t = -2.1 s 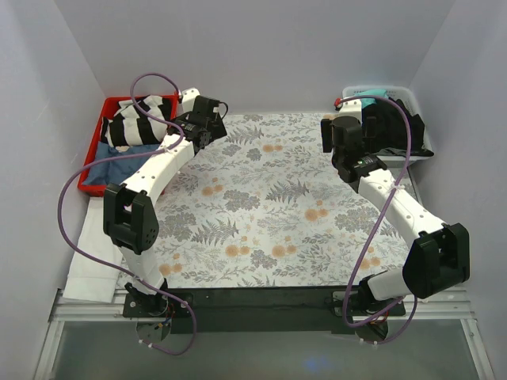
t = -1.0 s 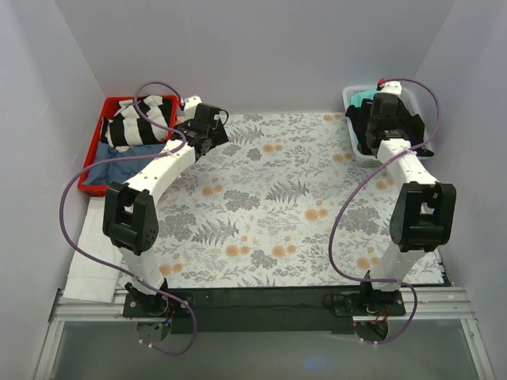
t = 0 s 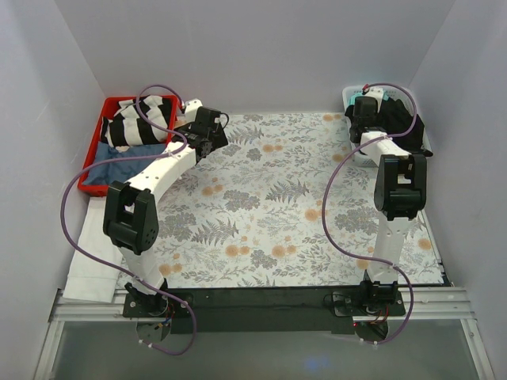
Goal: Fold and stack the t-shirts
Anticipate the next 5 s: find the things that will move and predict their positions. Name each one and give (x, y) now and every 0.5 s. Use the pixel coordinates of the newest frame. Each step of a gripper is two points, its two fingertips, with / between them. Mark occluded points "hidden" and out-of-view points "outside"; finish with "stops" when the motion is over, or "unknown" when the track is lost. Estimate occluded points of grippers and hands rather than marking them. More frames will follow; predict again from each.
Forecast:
black t-shirt: (390, 127) (390, 127) (379, 124) (344, 136) (270, 176) (260, 197) (263, 202) stops
robot's left gripper: (195, 149)/(217, 140) (195, 149)/(217, 140) (198, 152)/(220, 142) (200, 162)/(220, 151) (182, 172)/(200, 157) (170, 178)/(187, 159) (196, 183)/(215, 170) (223, 182)/(242, 172) (226, 196)/(245, 187) (237, 197)/(254, 189) (266, 184)/(277, 172)
robot's right gripper: (362, 124)/(370, 125) (361, 121)/(361, 121) (345, 69)/(345, 69) (270, 77)/(270, 77) (220, 94)/(220, 94) (268, 136)/(268, 136) (310, 149)/(310, 149) (303, 176)/(303, 176) (317, 196)/(317, 196) (311, 180)/(311, 180) (295, 177)/(295, 177)

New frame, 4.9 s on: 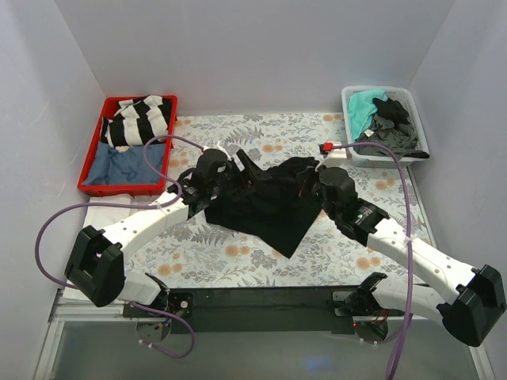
black t-shirt: (266, 203) (266, 203) (273, 203) (273, 203) (273, 203) (273, 203) (273, 203) (272, 202) (262, 201) (247, 205) (246, 205)
robot's left gripper: (257, 188)/(270, 177) (265, 188)/(276, 175) (270, 208)/(284, 203) (294, 220)/(303, 219) (300, 219)/(309, 218) (304, 217)/(311, 216) (308, 217)/(308, 217) (289, 186)/(289, 186) (219, 161)/(219, 161) (178, 168)/(178, 168) (171, 173)/(171, 173)
robot's right gripper: (298, 175)/(298, 175) (291, 183)/(303, 183) (323, 180)/(339, 183) (346, 178)/(361, 184) (346, 179)/(361, 185) (346, 180)/(361, 185) (347, 181)/(362, 186) (343, 186)/(358, 191) (320, 192)/(338, 196) (296, 205)/(312, 205) (288, 241)/(302, 239)

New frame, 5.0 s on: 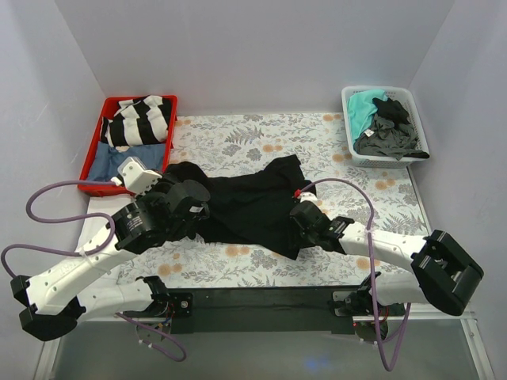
black t-shirt: (246, 205) (246, 205) (246, 205) (239, 202) (239, 187) (252, 178) (259, 161) (264, 119) (253, 89) (252, 123) (254, 124)
robot's left gripper: (172, 173)/(172, 173) (173, 178)/(173, 178) (172, 179)/(172, 179) (177, 172)/(177, 172) (168, 144)/(168, 144) (135, 94)/(135, 94) (157, 61)/(157, 61) (168, 42)/(168, 42) (115, 27)/(115, 27) (106, 14)/(106, 14) (160, 27)/(160, 27)
robot's right gripper: (287, 242)/(302, 240) (279, 251)/(294, 248) (287, 250)/(287, 250) (315, 204)/(315, 204) (364, 133)/(364, 133) (379, 106)/(379, 106) (367, 95)/(367, 95) (378, 58)/(378, 58) (401, 67)/(401, 67) (409, 56)/(409, 56) (362, 68)/(362, 68)

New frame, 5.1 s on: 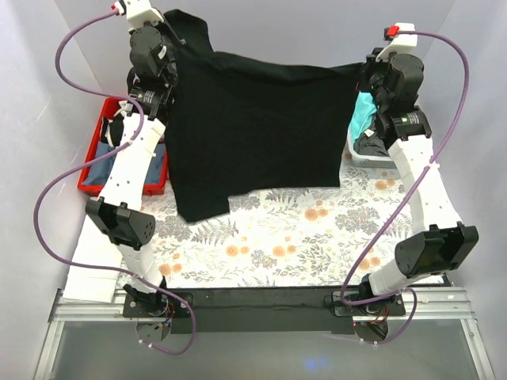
black t-shirt: (255, 124) (243, 76) (266, 155) (267, 176) (266, 180) (263, 185) (261, 187) (261, 183) (261, 177) (261, 174) (261, 172)
robot's left gripper: (161, 16)/(161, 16) (146, 8)/(146, 8) (206, 200)/(206, 200) (178, 236)/(178, 236) (177, 240)/(177, 240) (170, 241)/(170, 241) (172, 236)/(172, 236) (182, 208)/(182, 208) (187, 193)/(187, 193) (183, 188)/(183, 188) (186, 178)/(186, 178)
robot's right gripper: (363, 63)/(363, 63) (379, 60)/(379, 60) (345, 214)/(345, 214) (360, 224)/(360, 224) (361, 225)/(361, 225) (361, 224)/(361, 224) (360, 224)/(360, 224) (359, 207)/(359, 207) (355, 198)/(355, 198) (353, 191)/(353, 191) (352, 194)/(352, 194)

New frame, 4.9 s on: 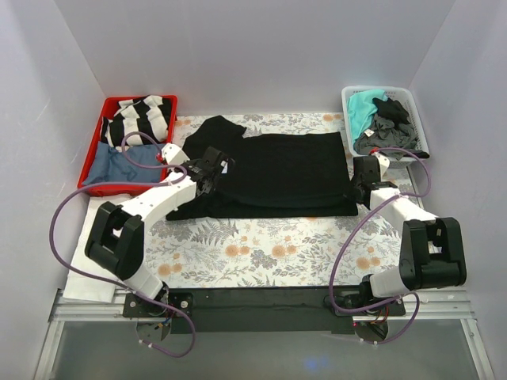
black t-shirt: (261, 173) (261, 172) (259, 170) (259, 170) (259, 170) (259, 170) (259, 170) (259, 170) (256, 173) (254, 179) (260, 187)
robot's left gripper: (185, 179)/(185, 179) (187, 170)/(187, 170) (184, 164)/(187, 161) (186, 167)/(196, 156) (179, 196)/(188, 185) (178, 206)/(187, 195) (177, 202)/(185, 191) (177, 202)/(184, 191) (173, 209)/(180, 198) (169, 222)/(177, 211) (169, 227)/(177, 216)
robot's right gripper: (352, 194)/(352, 194) (347, 181)/(352, 184) (342, 176)/(351, 181) (345, 186)/(354, 191) (342, 195)/(350, 198) (339, 209)/(345, 212) (336, 199)/(342, 202) (336, 206)/(340, 208) (341, 207)/(346, 209) (346, 211)/(349, 212) (355, 227)/(357, 229)

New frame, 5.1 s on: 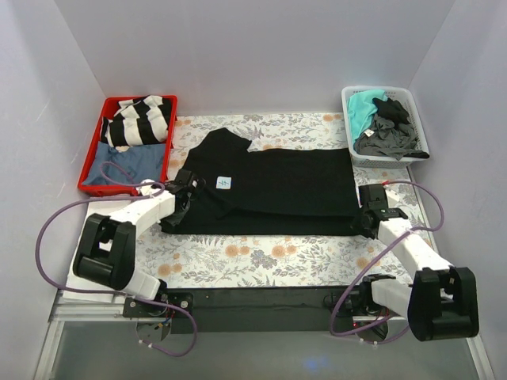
robot's left gripper: (168, 226)/(176, 214) (171, 214)/(178, 202) (186, 210)/(194, 201) (212, 215)/(217, 209) (219, 214)/(222, 210) (220, 217)/(222, 215) (224, 213)/(224, 213) (218, 214)/(218, 214) (219, 206)/(219, 206) (230, 192)/(230, 192) (230, 183)/(230, 183)
robot's right gripper: (356, 227)/(359, 229) (350, 215)/(354, 217) (332, 222)/(337, 224) (328, 225)/(332, 227) (328, 224)/(333, 225) (329, 224)/(334, 226) stops

